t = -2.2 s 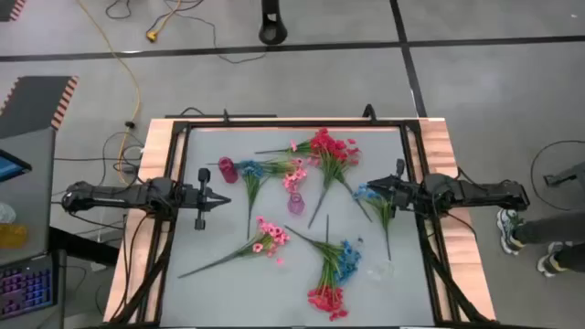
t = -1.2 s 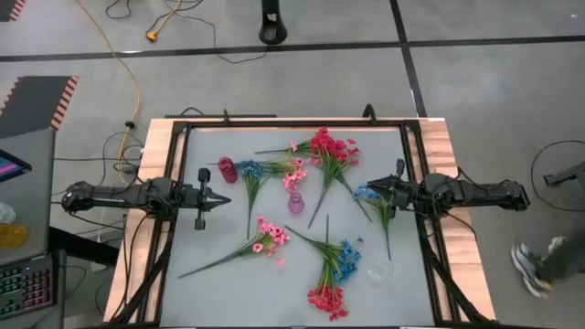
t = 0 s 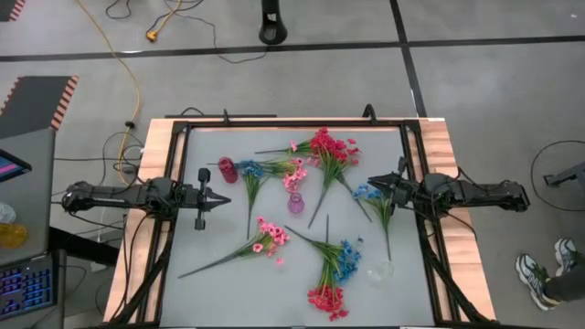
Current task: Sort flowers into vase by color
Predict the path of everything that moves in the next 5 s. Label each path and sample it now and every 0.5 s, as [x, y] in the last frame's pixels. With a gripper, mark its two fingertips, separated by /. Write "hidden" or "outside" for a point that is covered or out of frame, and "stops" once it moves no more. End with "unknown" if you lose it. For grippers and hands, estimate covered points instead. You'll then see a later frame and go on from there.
robot's right gripper: [368, 181]/[369, 178] [368, 181]/[369, 178] [367, 191]/[367, 188] [367, 189]/[367, 187] [373, 180]/[371, 174] [393, 165]/[389, 156] [369, 171]/[372, 164] [371, 195]/[385, 191] [380, 212]/[395, 207] [380, 220]/[394, 215] [383, 218]/[396, 214]

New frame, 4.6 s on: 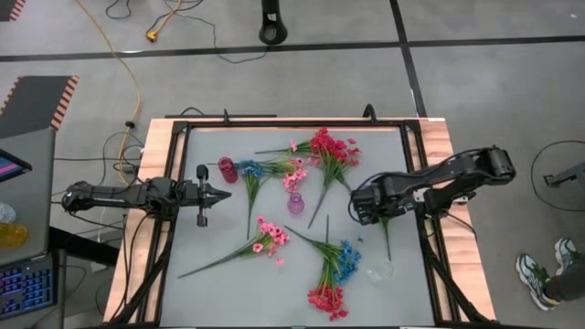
blue flower bunch: [383, 208] [383, 208] [382, 208] [378, 201] [376, 185] [377, 176] [381, 199] [384, 218] [385, 225] [380, 235] [379, 235]
robot's right gripper: [379, 220]/[393, 216] [382, 217]/[395, 214] [385, 216]/[389, 215] [382, 210]/[384, 210] [374, 192]/[375, 192] [369, 191]/[370, 191] [371, 225]/[371, 224] [378, 236]/[378, 234] [380, 243]/[380, 241] [380, 252]/[381, 250] [380, 253]/[381, 250]

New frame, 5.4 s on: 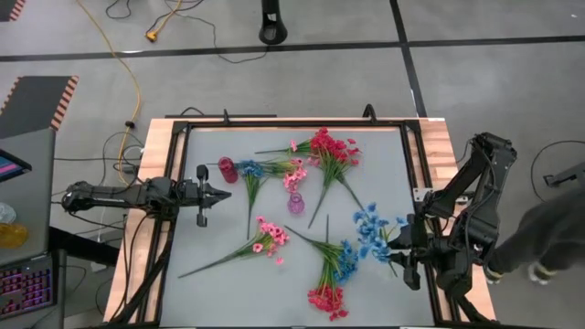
blue flower bunch: [378, 237] [385, 245] [392, 254] [399, 262] stops
robot's left gripper: [231, 195]/[231, 195] [231, 195]/[231, 195] [231, 195]/[231, 195] [231, 195]/[231, 195] [231, 194]/[231, 194] [228, 190]/[228, 190] [233, 200]/[231, 210] [237, 219]/[233, 231] [240, 238]/[238, 249] [250, 241]/[249, 252] [257, 243]/[257, 254]
robot's right gripper: [380, 255]/[381, 247] [394, 273]/[393, 261] [415, 270]/[414, 260] [409, 233]/[409, 226] [394, 178]/[397, 170] [380, 164]/[387, 159] [366, 166]/[374, 160] [346, 166]/[353, 160] [337, 165]/[346, 159] [333, 173]/[341, 166] [332, 174]/[340, 167]

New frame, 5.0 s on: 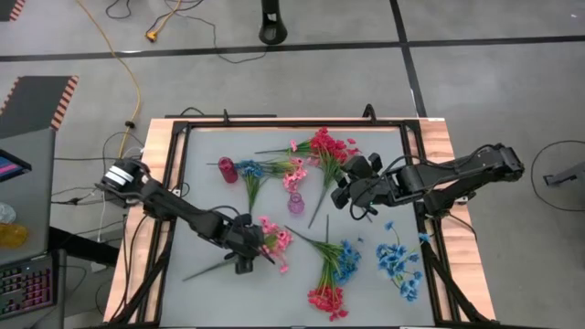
pink flower bunch: [257, 248] [259, 237] [262, 227] [256, 206] [239, 167] [222, 129] [216, 114] [218, 115] [220, 116] [216, 118] [207, 127]
robot's left gripper: [257, 243]/[257, 254] [257, 249]/[257, 250] [258, 248]/[258, 248] [257, 199]/[257, 199] [226, 139]/[226, 139] [221, 119]/[221, 119] [225, 120]/[225, 120] [226, 124]/[226, 124] [225, 124]/[226, 125] [214, 121]/[221, 128] [203, 130]/[210, 138]

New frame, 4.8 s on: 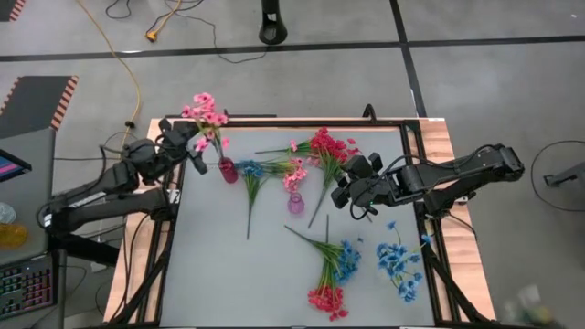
pink flower bunch: [276, 170] [276, 170] [276, 170] [276, 170] [276, 170] [276, 170] [276, 170] [278, 170] [280, 171] [287, 174] [296, 180]
robot's left gripper: [206, 126]/[213, 134] [203, 137]/[209, 144] [210, 151]/[215, 159] [214, 173]/[216, 180] [219, 185]/[221, 192] [228, 196]/[231, 203] [239, 199]/[244, 205] [248, 198]/[255, 202] [248, 199]/[254, 203] [254, 202]/[254, 203] [252, 208]/[253, 209]

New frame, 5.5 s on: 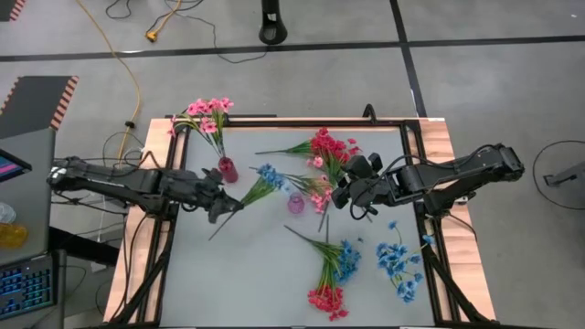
blue flower bunch: [259, 190] [250, 186] [250, 171] [268, 158] [284, 160] [297, 170] [310, 181] [348, 182] [385, 188] [429, 201] [456, 207]
robot's left gripper: [244, 206]/[244, 207] [230, 206]/[230, 206] [230, 190]/[230, 191] [257, 184]/[257, 185] [277, 186]/[277, 187] [297, 194]/[297, 195] [303, 199]/[303, 201] [304, 200]/[303, 210] stops
robot's right gripper: [332, 174]/[340, 167] [332, 174]/[340, 167] [330, 174]/[338, 167] [313, 187]/[317, 178] [309, 193]/[312, 183] [293, 196]/[296, 185] [293, 199]/[294, 194] [312, 199]/[313, 198] [360, 200]/[360, 199] [397, 229]/[397, 227] [440, 238]/[439, 236]

